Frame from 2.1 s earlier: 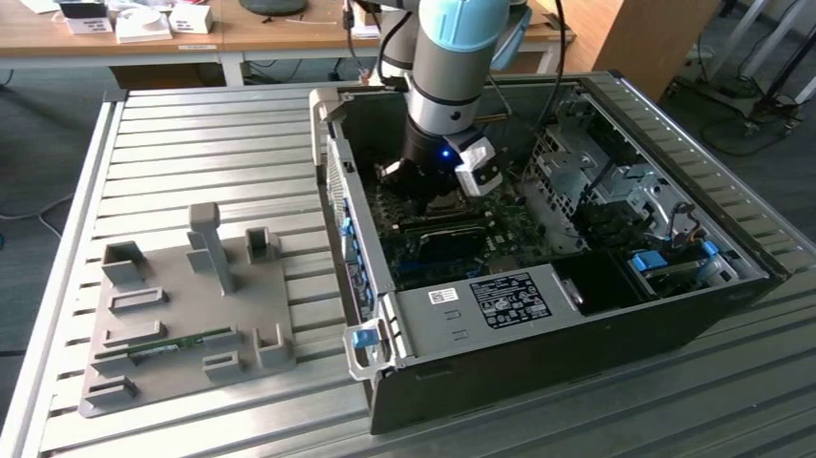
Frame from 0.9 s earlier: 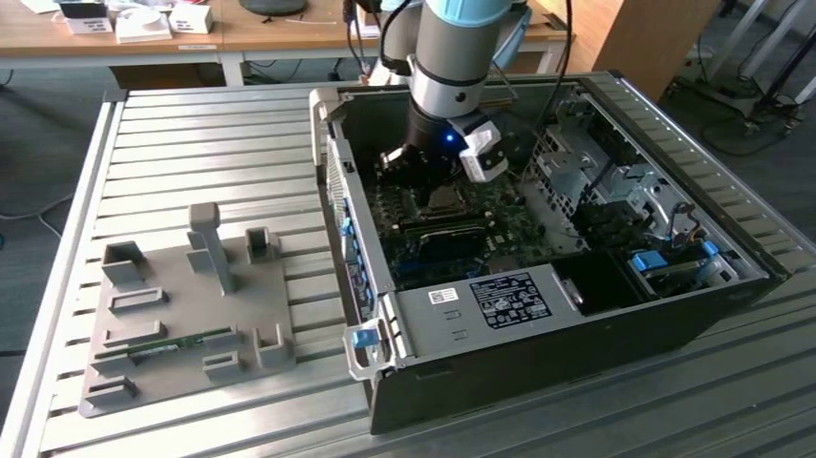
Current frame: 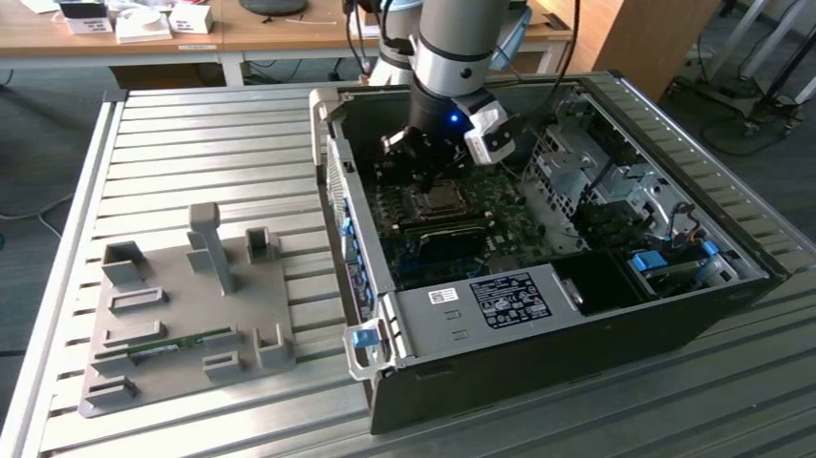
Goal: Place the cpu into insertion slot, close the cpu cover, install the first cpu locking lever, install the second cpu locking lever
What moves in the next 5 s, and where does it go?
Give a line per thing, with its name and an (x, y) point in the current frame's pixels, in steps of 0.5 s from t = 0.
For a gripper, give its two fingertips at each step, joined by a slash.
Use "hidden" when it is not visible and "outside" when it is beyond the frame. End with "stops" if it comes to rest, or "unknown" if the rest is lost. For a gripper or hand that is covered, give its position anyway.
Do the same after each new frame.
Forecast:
gripper: (428, 186)/(428, 187) (431, 186)/(431, 186) (437, 185)/(436, 185) (441, 186)/(441, 186) (441, 189)/(441, 189) (441, 192)/(441, 192) (438, 196)/(438, 197) (434, 201)/(434, 201) (433, 205)/(432, 205) (430, 208)/(429, 208) (426, 210)/(426, 210)

